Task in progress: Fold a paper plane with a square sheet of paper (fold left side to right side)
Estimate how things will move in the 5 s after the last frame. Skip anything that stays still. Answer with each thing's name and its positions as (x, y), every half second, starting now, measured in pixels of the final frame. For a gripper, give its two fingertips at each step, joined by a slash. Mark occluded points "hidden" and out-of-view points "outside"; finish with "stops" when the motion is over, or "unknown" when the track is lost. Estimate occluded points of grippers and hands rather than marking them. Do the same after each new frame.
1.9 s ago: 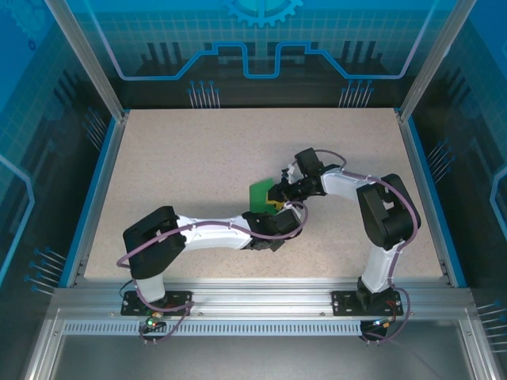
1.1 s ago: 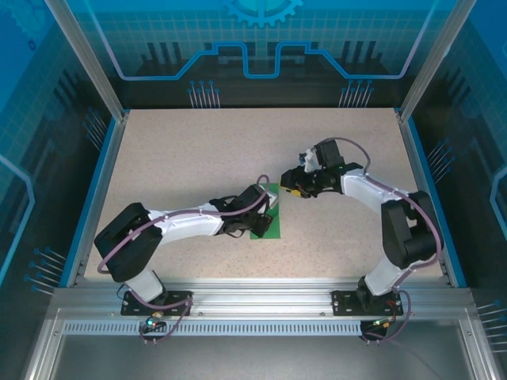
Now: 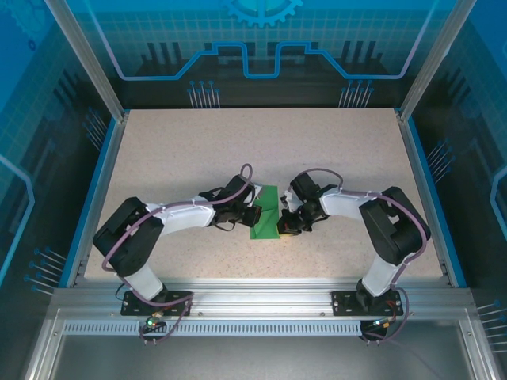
robot's right gripper: (279, 234)/(279, 234) (280, 234)/(280, 234) (280, 234)/(280, 234) (280, 234)/(280, 234) (280, 234)/(280, 234) (280, 234)/(280, 234) (274, 213)/(274, 213) (263, 209)/(263, 209) (265, 216)/(265, 216) stops

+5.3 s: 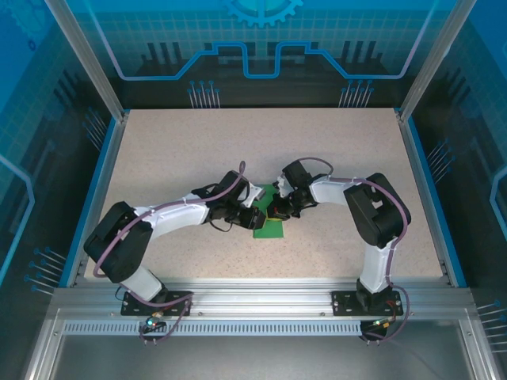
robot's left gripper: (260, 222)/(264, 223) (263, 232)/(267, 233) (262, 231)/(265, 232) (260, 233)/(262, 234) (255, 237)/(257, 237) (255, 232)/(257, 232) stops

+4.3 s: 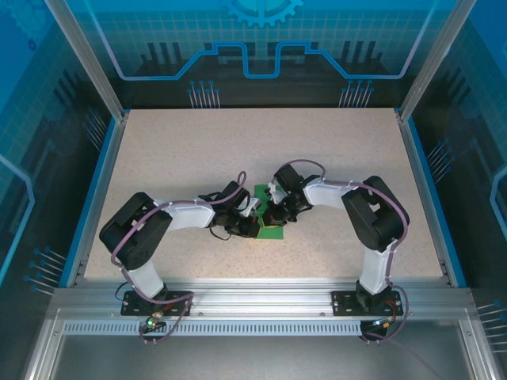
green folded paper: (269, 212) (271, 211) (274, 210) (279, 209) (286, 204) stops
robot's left gripper: (257, 234)/(257, 234) (257, 233)/(257, 233) (258, 231)/(258, 231) (259, 230)/(259, 230) (257, 230)/(257, 230) (274, 217)/(274, 217) (278, 219)/(278, 219) (273, 220)/(273, 220) (257, 224)/(257, 224) (271, 210)/(271, 210) (270, 213)/(270, 213)
robot's right gripper: (265, 226)/(265, 226) (267, 227)/(267, 227) (273, 221)/(273, 221) (284, 216)/(284, 216) stops

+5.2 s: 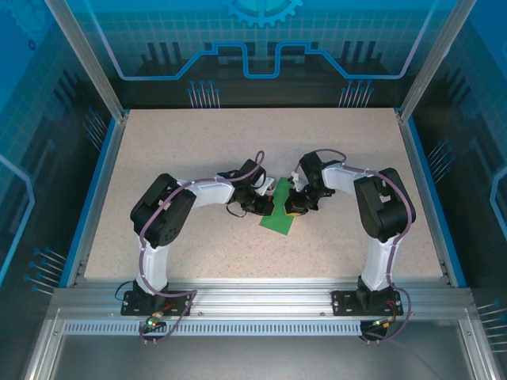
green folded paper: (283, 206) (284, 206) (283, 206) (283, 207) (283, 207) (283, 207) (283, 207) (284, 199) (283, 183) (275, 170) (267, 156)
robot's left gripper: (270, 213)/(270, 213) (272, 212)/(272, 212) (272, 212)/(272, 212) (263, 197)/(270, 198) (266, 207)/(273, 208) (269, 204)/(269, 204) (268, 203)/(268, 203) (250, 194)/(260, 193) (225, 166)/(240, 164) (243, 158)/(250, 162) (252, 159)/(253, 160)
robot's right gripper: (288, 215)/(288, 215) (293, 215)/(293, 215) (301, 214)/(301, 214) (301, 207)/(306, 208) (295, 209)/(303, 212) (292, 209)/(301, 212) (283, 211)/(291, 215) (281, 206)/(281, 206) (286, 166)/(286, 166) (272, 153)/(272, 153) (267, 159)/(267, 159)

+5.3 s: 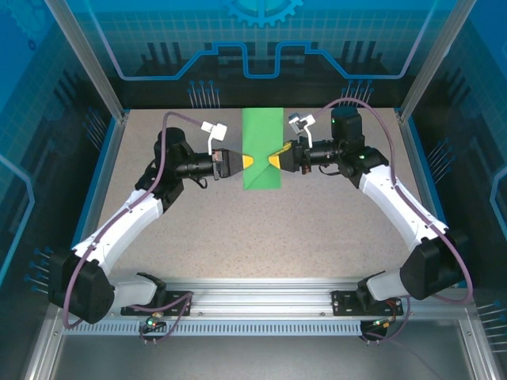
green folded paper: (262, 148) (250, 170) (250, 187) (249, 203) (253, 207) (255, 205) (255, 205) (255, 205) (255, 206) (256, 206) (260, 206)
robot's left gripper: (252, 160)/(252, 160) (243, 181)/(244, 181) (224, 198)/(224, 198) (244, 212)/(244, 212) (261, 209)/(272, 210) (247, 193)/(264, 189) (229, 205)/(244, 197) (234, 211)/(248, 203) (235, 211)/(248, 203) (240, 211)/(252, 203) (249, 212)/(252, 210)
robot's right gripper: (270, 160)/(271, 157) (309, 162)/(324, 162) (325, 173)/(352, 174) (327, 177)/(354, 178) (325, 181)/(352, 183) (304, 183)/(325, 186) (275, 188)/(275, 188) (267, 184)/(267, 184) (266, 187)/(267, 187) stops

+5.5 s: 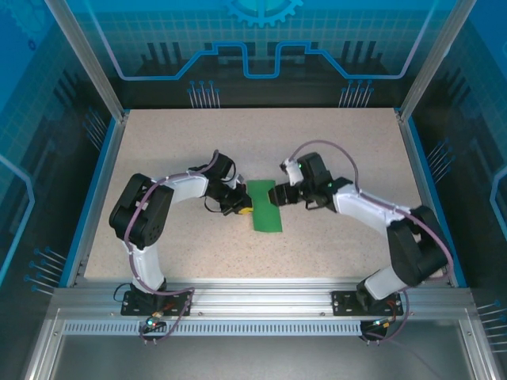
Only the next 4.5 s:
robot's left gripper: (252, 210)/(252, 210) (253, 208)/(253, 208) (253, 208)/(253, 208) (253, 208)/(253, 208) (243, 206)/(248, 204) (249, 191)/(251, 190) (261, 194)/(263, 193) (262, 198)/(264, 197) stops
robot's right gripper: (271, 195)/(285, 191) (259, 238)/(274, 221) (257, 235)/(268, 221) (262, 227)/(263, 226) (262, 224)/(262, 224) (260, 226)/(260, 226) (261, 228)/(261, 228) (262, 228)/(262, 228) (264, 220)/(264, 220) (269, 219)/(269, 219)

